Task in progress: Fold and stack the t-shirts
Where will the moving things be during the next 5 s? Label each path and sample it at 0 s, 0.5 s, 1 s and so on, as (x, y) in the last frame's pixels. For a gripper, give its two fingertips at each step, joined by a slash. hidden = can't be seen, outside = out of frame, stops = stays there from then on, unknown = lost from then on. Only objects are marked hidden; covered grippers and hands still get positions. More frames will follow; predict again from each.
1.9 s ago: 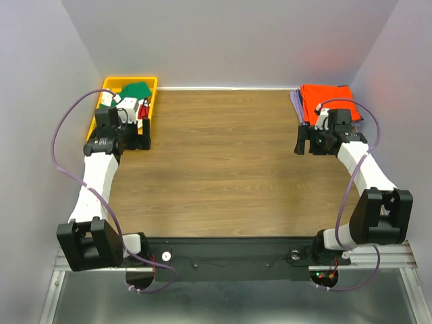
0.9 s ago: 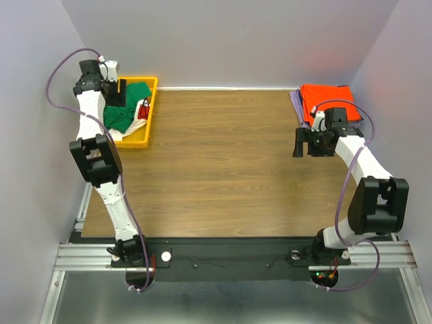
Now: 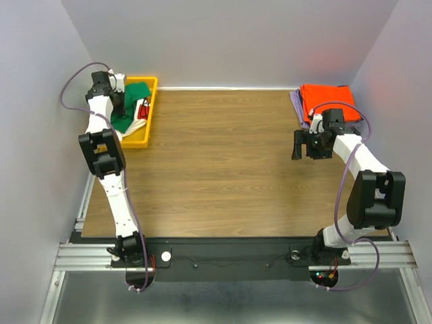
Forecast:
green t-shirt: (126, 106) (115, 76) (196, 111) (236, 149) (234, 153) (234, 153) (236, 153) (259, 167) (259, 167) (259, 168) (250, 165)
robot's left gripper: (122, 113)/(123, 113) (107, 54)/(109, 54) (194, 36)/(195, 37) (166, 133)/(174, 134) (181, 135)/(191, 141) (206, 131)/(213, 138) (188, 137)/(188, 137) (191, 144)/(199, 155) (243, 130)/(251, 141) (247, 138)/(247, 138) (187, 133)/(187, 133)
robot's right gripper: (292, 158)/(312, 158) (292, 157)/(312, 157) (293, 154)/(313, 154) (296, 152)/(314, 150) (272, 160)/(286, 156) (265, 167)/(272, 165) (279, 157)/(279, 157) (299, 185)/(299, 185) stops

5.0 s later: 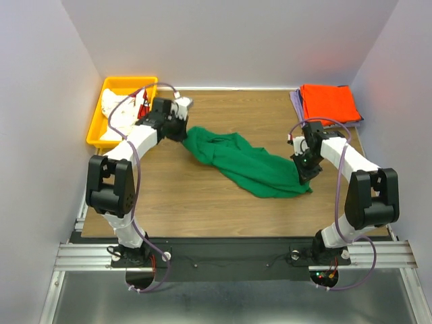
green t-shirt: (250, 165) (243, 169) (243, 169) (243, 169) (243, 169) (243, 169) (244, 169) (239, 137) (241, 135) (230, 160) (227, 163)
robot's left gripper: (187, 138)/(187, 138) (171, 156)/(180, 162) (215, 132)/(222, 141) (227, 142)/(231, 148) (227, 131)/(227, 131) (233, 132)/(237, 139) (231, 145)/(232, 148) (215, 108)/(215, 108) (186, 82)/(186, 82) (177, 194)/(177, 196) (177, 148)/(182, 154)
robot's right gripper: (302, 183)/(302, 183) (295, 181)/(306, 177) (294, 162)/(303, 160) (296, 167)/(304, 166) (297, 165)/(297, 165) (299, 166)/(299, 166) (301, 166)/(301, 166) (304, 134)/(304, 134) (312, 122)/(312, 122) (303, 175)/(316, 164) (294, 145)/(301, 143)

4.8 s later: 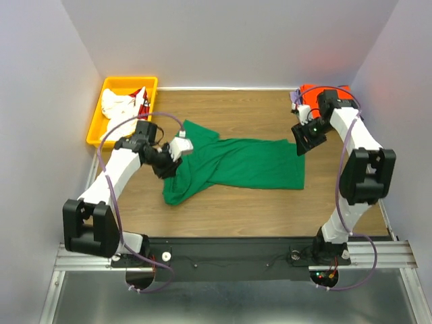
robot's left gripper: (173, 170)/(176, 176) (179, 147)/(185, 152) (178, 145)/(185, 149) (175, 147)/(183, 149) (177, 146)/(184, 149) (180, 147)/(187, 150) (184, 148)/(191, 151) (184, 148)/(191, 151) (184, 149)/(190, 152) (185, 150)/(189, 152) (182, 156)/(187, 158)
robot's right gripper: (298, 154)/(307, 149) (292, 140)/(298, 139) (284, 142)/(290, 142) (282, 143)/(287, 142) (281, 139)/(282, 139) (283, 133)/(283, 133) (283, 140)/(283, 140) (278, 147)/(285, 147) (282, 148)/(287, 147) stops

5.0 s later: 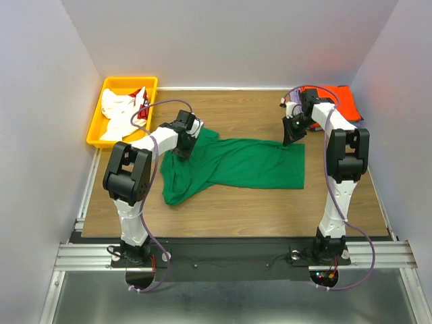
green t-shirt: (227, 163) (227, 163) (226, 163) (226, 163) (225, 163) (227, 157) (231, 130) (234, 89) (236, 47) (231, 67) (224, 107)
robot's left gripper: (182, 156)/(186, 158) (183, 149)/(190, 152) (181, 152)/(186, 154) (180, 149)/(180, 149) (178, 149)/(182, 150) (176, 147)/(176, 147) (154, 95)/(154, 95) (149, 46)/(149, 46) outside (139, 27)/(139, 27) (154, 111)/(154, 111)
robot's right gripper: (284, 145)/(284, 145) (284, 145)/(284, 145) (284, 145)/(284, 145) (285, 145)/(285, 145) (285, 144)/(285, 144) (288, 141)/(288, 141) (318, 106)/(318, 106) (332, 59)/(332, 59) (342, 10)/(342, 10) (320, 45)/(320, 45) (304, 104)/(304, 104)

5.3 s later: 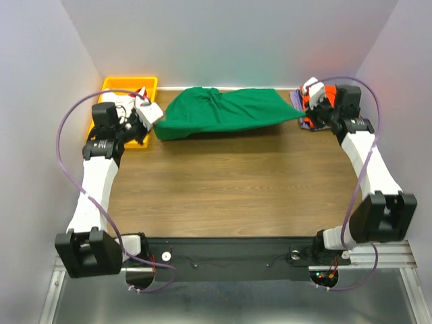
green t-shirt: (222, 111) (229, 144) (230, 147) (230, 147) (230, 147) (232, 153) (232, 154) (233, 159) (235, 166) (236, 171) (236, 171)
robot's left gripper: (156, 124)/(156, 124) (156, 192)/(156, 203) (177, 171)/(179, 177) (187, 176)/(193, 184) (197, 184)/(198, 185) (204, 196)/(204, 205) (180, 167)/(183, 173) (168, 186)/(170, 191) (179, 155)/(182, 161) (194, 115)/(199, 119) (204, 104)/(212, 109)
robot's right gripper: (308, 116)/(308, 116) (307, 196)/(314, 176) (294, 166)/(300, 159) (289, 167)/(295, 164) (290, 166)/(295, 163) (290, 161)/(295, 158) (287, 167)/(291, 165) (295, 182)/(299, 179) (291, 153)/(295, 150) (282, 149)/(286, 148) (281, 148)/(285, 146)

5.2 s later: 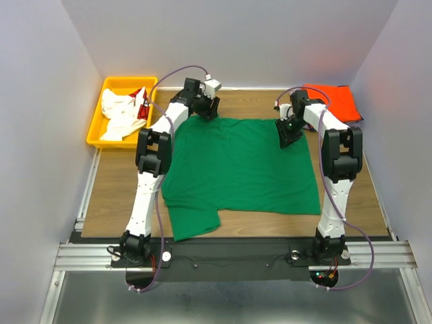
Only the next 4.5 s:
robot's left gripper: (208, 110)/(217, 115) (210, 107)/(219, 115) (208, 113)/(214, 120) (200, 111)/(200, 111) (194, 98)/(194, 98) (202, 101)/(202, 101) (199, 95)/(199, 95) (190, 98)/(190, 98) (186, 99)/(186, 99) (186, 99)/(186, 99)
robot's right gripper: (281, 148)/(285, 146) (282, 147)/(286, 146) (282, 147)/(286, 146) (285, 150)/(288, 149) (284, 150)/(287, 149) (284, 143)/(288, 142) (296, 112)/(301, 111) (291, 119)/(297, 118) (289, 117)/(298, 116) (288, 115)/(299, 114)

